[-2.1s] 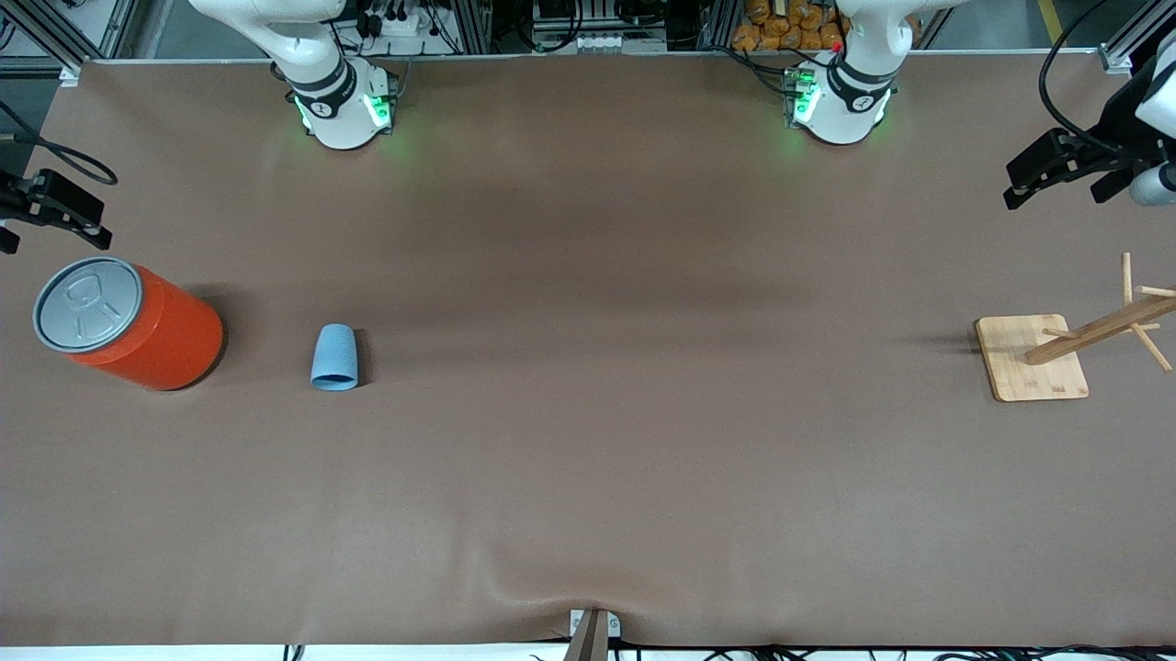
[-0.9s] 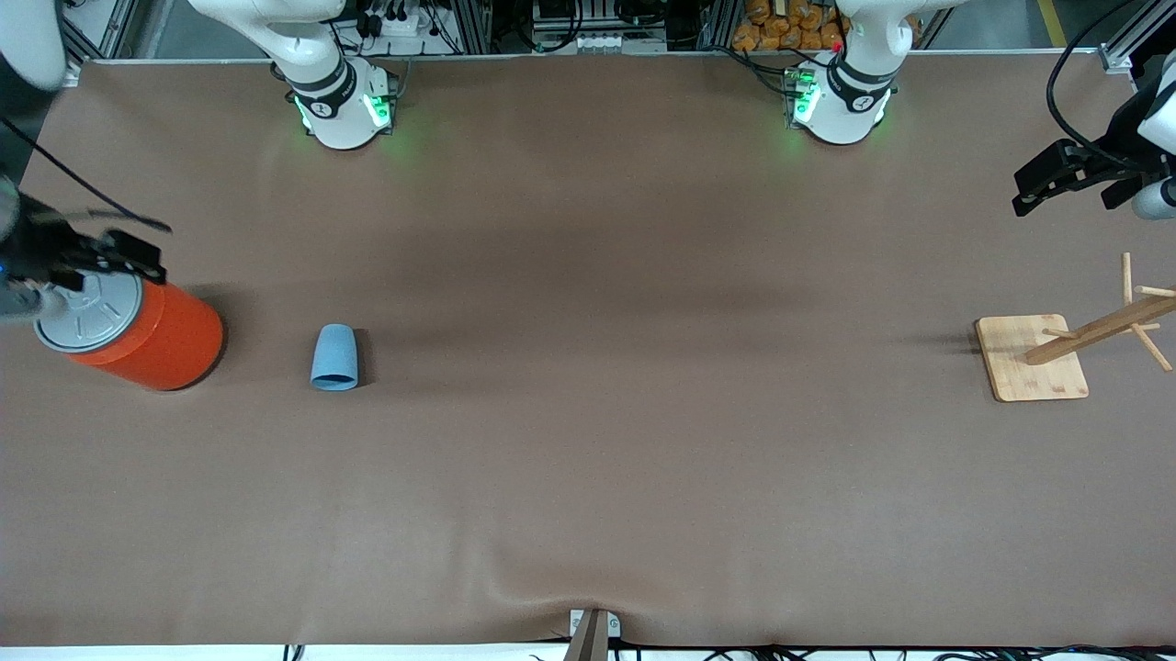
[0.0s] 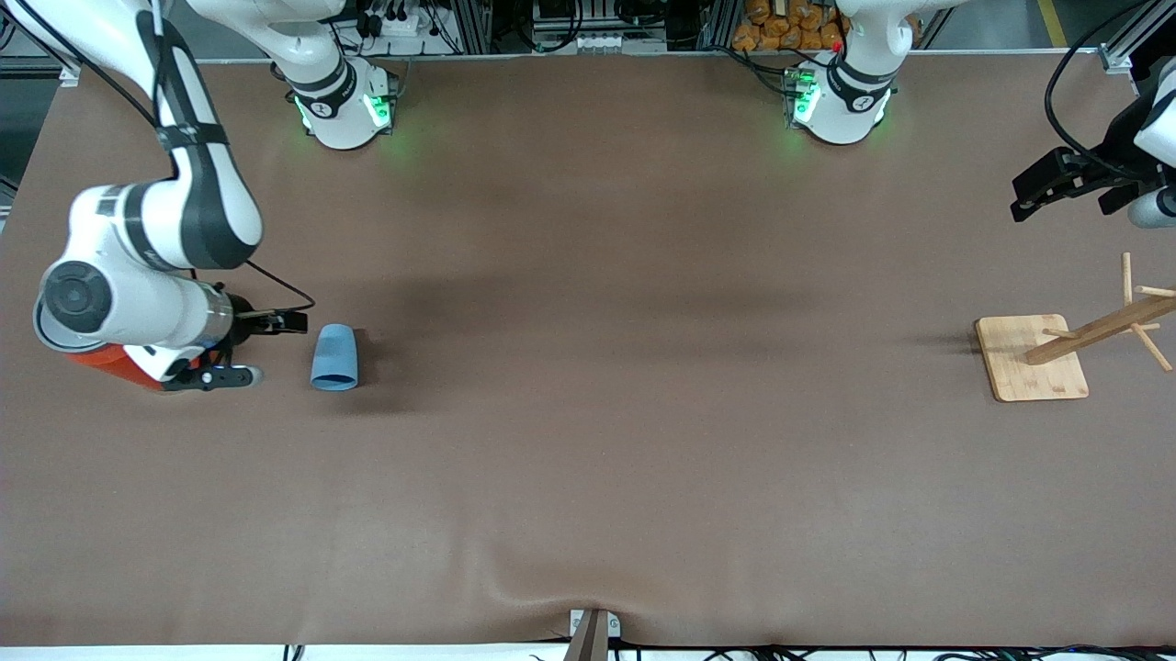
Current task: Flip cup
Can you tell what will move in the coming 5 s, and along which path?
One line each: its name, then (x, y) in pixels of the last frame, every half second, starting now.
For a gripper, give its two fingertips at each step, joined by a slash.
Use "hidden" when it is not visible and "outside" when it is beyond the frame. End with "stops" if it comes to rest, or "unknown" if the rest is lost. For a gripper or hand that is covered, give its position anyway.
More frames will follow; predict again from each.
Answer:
light blue cup: (334, 358) (335, 358) (336, 358) (342, 364) (402, 376) (516, 355) (618, 318) (635, 299) stops
robot's left gripper: (1017, 216)/(1098, 209) (1017, 232)/(1097, 225) (1017, 237)/(1097, 231) (1019, 238)/(1099, 232) (1021, 239)/(1101, 233) (1021, 241)/(1102, 235) (1020, 243)/(1100, 237) (1014, 252)/(1093, 246) (1007, 259)/(1085, 254) (958, 262)/(1027, 260) (872, 283)/(920, 281)
robot's right gripper: (247, 330)/(300, 327) (291, 339)/(340, 334) (313, 351)/(360, 345) (319, 364)/(357, 356) (353, 381)/(393, 364) (522, 361)/(553, 329) (614, 333)/(621, 296) (633, 316)/(634, 282) (635, 319)/(636, 286) stops

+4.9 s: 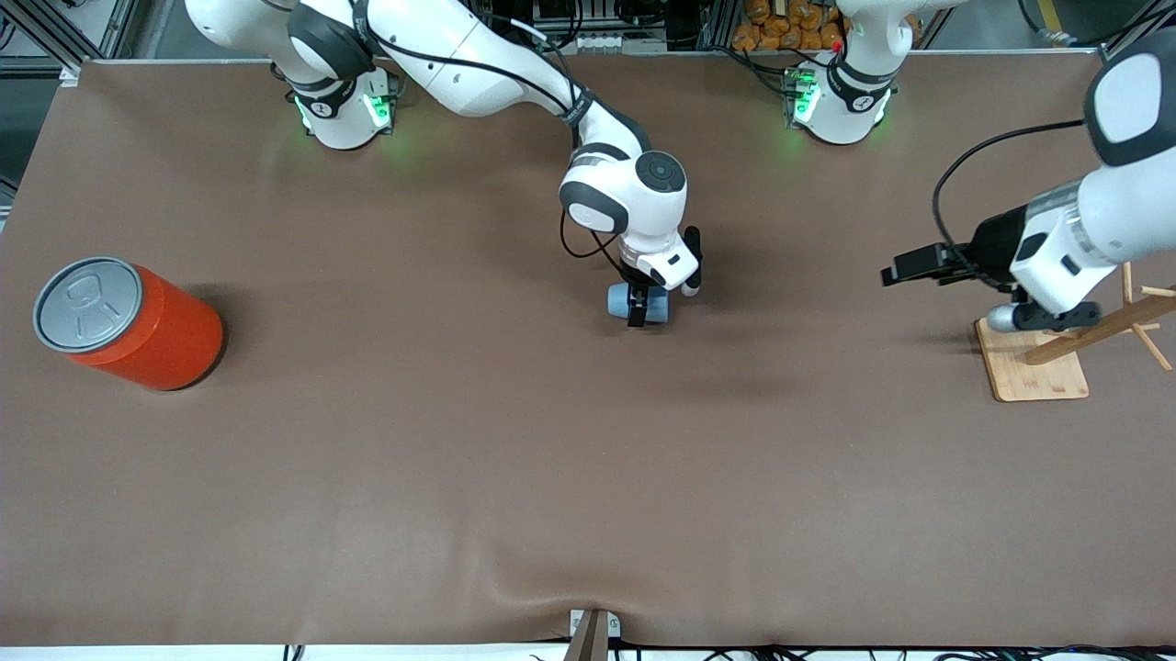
light blue cup: (639, 303) (639, 303) (639, 302) (639, 297) (639, 294) (639, 292) (639, 292) (638, 292) (637, 298) (658, 335) (744, 377)
robot's left gripper: (884, 279)/(934, 278) (813, 287)/(851, 282) (772, 293)/(807, 286) (750, 304)/(775, 294) (708, 299)/(729, 292) (695, 286)/(711, 291) (668, 283)/(681, 291) (650, 279)/(659, 285) (641, 289)/(642, 289) (658, 330)/(659, 330) (749, 379)/(751, 378)
robot's right gripper: (632, 325)/(633, 285) (631, 322)/(632, 282) (625, 304)/(630, 262) (481, 402)/(517, 356) (290, 440)/(352, 400) (176, 364)/(253, 353) (109, 253)/(184, 265) (77, 246)/(149, 261) (66, 240)/(137, 255) (69, 240)/(140, 253) (61, 232)/(133, 244)

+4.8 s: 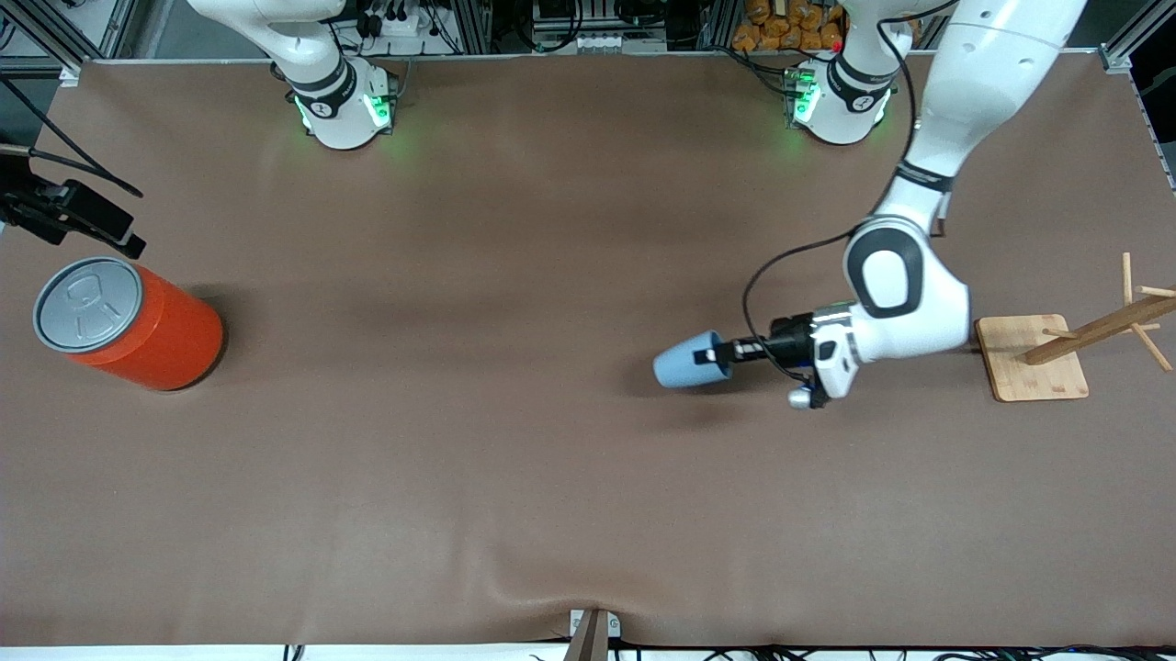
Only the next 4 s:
light blue cup: (691, 362) (805, 394) (894, 402) (901, 399) stops
robot's left gripper: (697, 359)/(698, 359) (797, 392)/(799, 391) (882, 398)/(885, 398) (885, 395)/(888, 395) (884, 397)/(898, 397) (918, 417)/(975, 417) (991, 344)/(1067, 343) (990, 268)/(1073, 268) (987, 222)/(1067, 221)
robot's right gripper: (66, 238)/(138, 251) (51, 228)/(126, 240) (45, 226)/(122, 238) stops

